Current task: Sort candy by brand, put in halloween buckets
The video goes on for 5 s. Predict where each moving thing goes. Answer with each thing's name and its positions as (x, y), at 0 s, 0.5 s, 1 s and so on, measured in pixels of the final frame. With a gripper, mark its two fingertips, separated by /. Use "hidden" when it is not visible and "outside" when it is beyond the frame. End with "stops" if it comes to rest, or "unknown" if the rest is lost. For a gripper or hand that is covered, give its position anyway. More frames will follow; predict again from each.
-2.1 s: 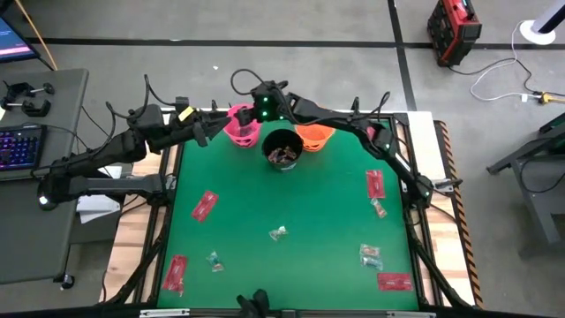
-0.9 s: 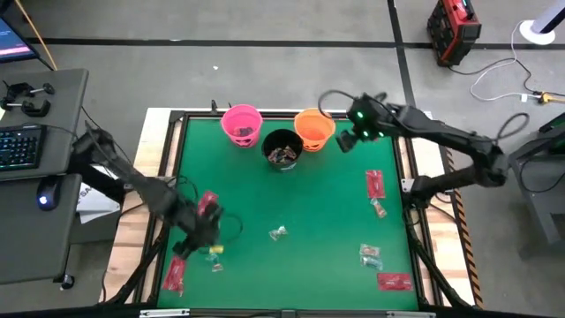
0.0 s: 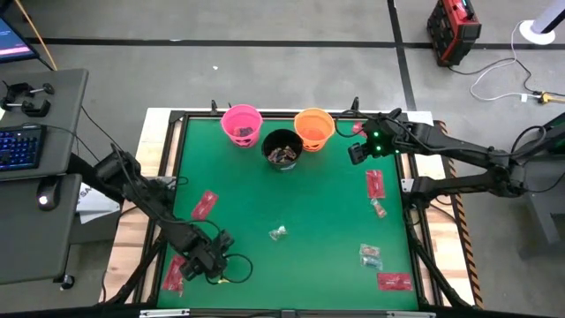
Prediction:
blue clear-wrapped candy: hidden hidden (238, 159) hidden hidden (245, 132) (245, 132) (245, 132) (245, 132) (245, 132) hidden
robot's left gripper: (221, 256)/(209, 267) (220, 254)/(219, 255) (239, 139)/(239, 139) (243, 113)/(246, 115) (244, 131)/(251, 136) (246, 150)/(249, 156) (246, 147)/(250, 152) (246, 147)/(250, 152) (246, 147)/(250, 152) (249, 140)/(248, 145) (236, 122)/(230, 130)
robot's right gripper: (349, 152)/(361, 147) (350, 151)/(362, 146) (346, 146)/(357, 142) (342, 142)/(354, 140) (337, 159)/(346, 155) (346, 220)/(355, 211) (372, 213)/(386, 207) (370, 205)/(381, 201) (367, 202)/(368, 202) (301, 170)/(301, 170) (241, 124)/(241, 124)

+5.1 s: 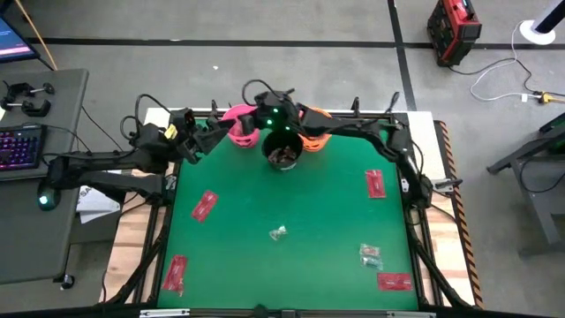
green clear-wrapped candy: (278, 233) (278, 233) (278, 233) (278, 233) (278, 233) (278, 233) (277, 230) (261, 177) (245, 126) (247, 129) hidden
robot's left gripper: (235, 121)/(228, 128) (235, 120)/(228, 128) (239, 127)/(232, 135) (256, 168)/(256, 177) (268, 217)/(268, 230) (277, 228)/(281, 241) (273, 226)/(277, 235) (253, 165)/(253, 165) (235, 123)/(235, 123) (235, 117)/(242, 121) (249, 126)/(254, 130)
robot's right gripper: (239, 118)/(239, 118) (235, 116)/(241, 114) (274, 137)/(281, 127) (325, 184)/(334, 177) (336, 209)/(346, 205) (343, 213)/(352, 204) (345, 213)/(353, 204) (341, 208)/(350, 200) (331, 200)/(340, 197) (329, 200)/(338, 197) (345, 194)/(355, 188)

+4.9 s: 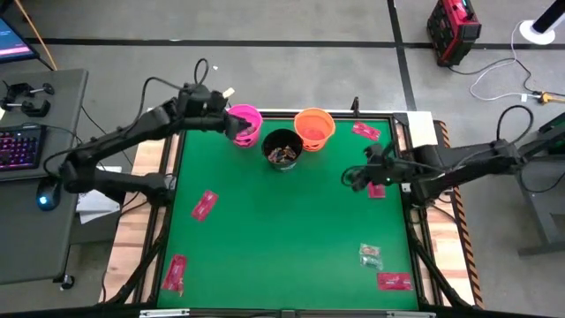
dark clear-wrapped candy: (370, 251) hidden hidden hidden hidden hidden hidden hidden hidden (245, 129) hidden
robot's left gripper: (245, 121)/(251, 124) (254, 147)/(259, 151) (255, 145)/(260, 149) (252, 140)/(257, 145) (228, 127)/(227, 133) (229, 126)/(228, 133) (229, 126)/(228, 133) (229, 127)/(228, 134) (243, 137)/(243, 144) (260, 139)/(261, 146) (257, 135)/(257, 140)
robot's right gripper: (346, 176)/(356, 172) (368, 249)/(377, 239) (360, 252)/(370, 242) (364, 238)/(364, 238) (284, 186)/(284, 186) (239, 121)/(239, 121) (234, 115)/(237, 113) (257, 146)/(264, 135) (334, 232)/(340, 220) (363, 263)/(369, 250) (366, 252)/(366, 251)

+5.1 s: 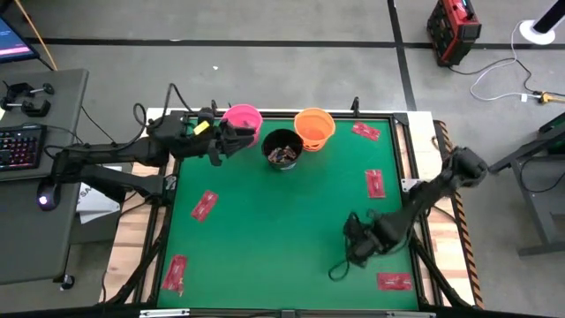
red candy bar packet: (205, 206) (205, 206) (205, 206) (205, 206) (205, 206) (207, 205) (215, 201) (224, 196) (240, 185) (286, 146) (314, 124)
robot's left gripper: (255, 131)/(254, 137) (254, 131)/(251, 138) (253, 133)/(248, 143) (251, 120)/(250, 127) (251, 115)/(250, 123) (215, 189)/(222, 194) (201, 203)/(211, 206) (211, 200)/(217, 203) (241, 180)/(241, 180) (303, 136)/(303, 136) (323, 119)/(325, 121)
robot's right gripper: (359, 242)/(359, 241) (285, 165)/(285, 165) (268, 118)/(268, 118) (239, 113)/(239, 113) (239, 109)/(245, 104) (272, 102)/(277, 93) (299, 101)/(305, 88) (305, 106)/(311, 94) (336, 107)/(342, 94) (362, 101)/(373, 89) (364, 106)/(376, 93)

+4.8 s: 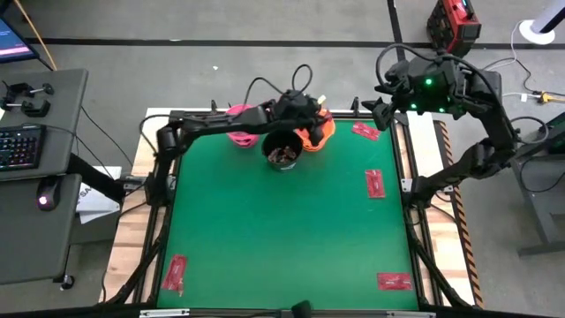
red candy bar packet: (314, 123) (313, 127) (312, 131) stops
red candy bar packet: (375, 184) (375, 184) (375, 184) (375, 184) (373, 184) (341, 137) (317, 126) (313, 134) stops
robot's left gripper: (325, 120)/(325, 120) (318, 113)/(324, 120) (306, 94)/(311, 102) (293, 80)/(295, 89) (256, 92)/(256, 103) (250, 128)/(252, 135) (245, 172)/(248, 175) (213, 208)/(218, 212) (182, 246)/(192, 249) (172, 262)/(183, 267) (180, 262)/(182, 263)
robot's right gripper: (363, 104)/(375, 91) (364, 116)/(376, 103) (368, 175)/(382, 168) (368, 182)/(382, 178) (371, 182)/(372, 181) (344, 135)/(344, 135) (319, 112)/(322, 111) (308, 115)/(319, 111) (312, 112)/(323, 106) stops

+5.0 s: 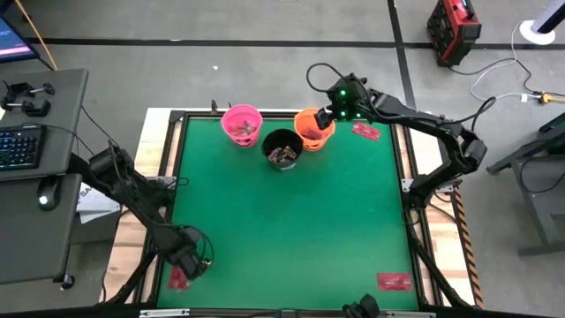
red candy bar packet: (178, 272) (215, 223) (265, 164) (313, 125) (313, 123) (314, 132) stops
robot's left gripper: (180, 262)/(182, 263) (214, 215)/(214, 215) (266, 158)/(266, 158) (315, 117)/(315, 117) (314, 111)/(317, 115) (292, 122)/(298, 132) (226, 216)/(236, 223) (184, 268)/(189, 282) (181, 275)/(184, 289) (187, 284)/(187, 285) (241, 197)/(241, 197)
robot's right gripper: (314, 115)/(326, 109) (310, 114)/(319, 108) (326, 98)/(333, 92) (332, 91)/(341, 85) (331, 94)/(339, 87) (331, 94)/(340, 87) (331, 99)/(340, 92) (322, 124)/(327, 118) (317, 140)/(322, 133) (317, 140)/(323, 133) (318, 131)/(326, 123)

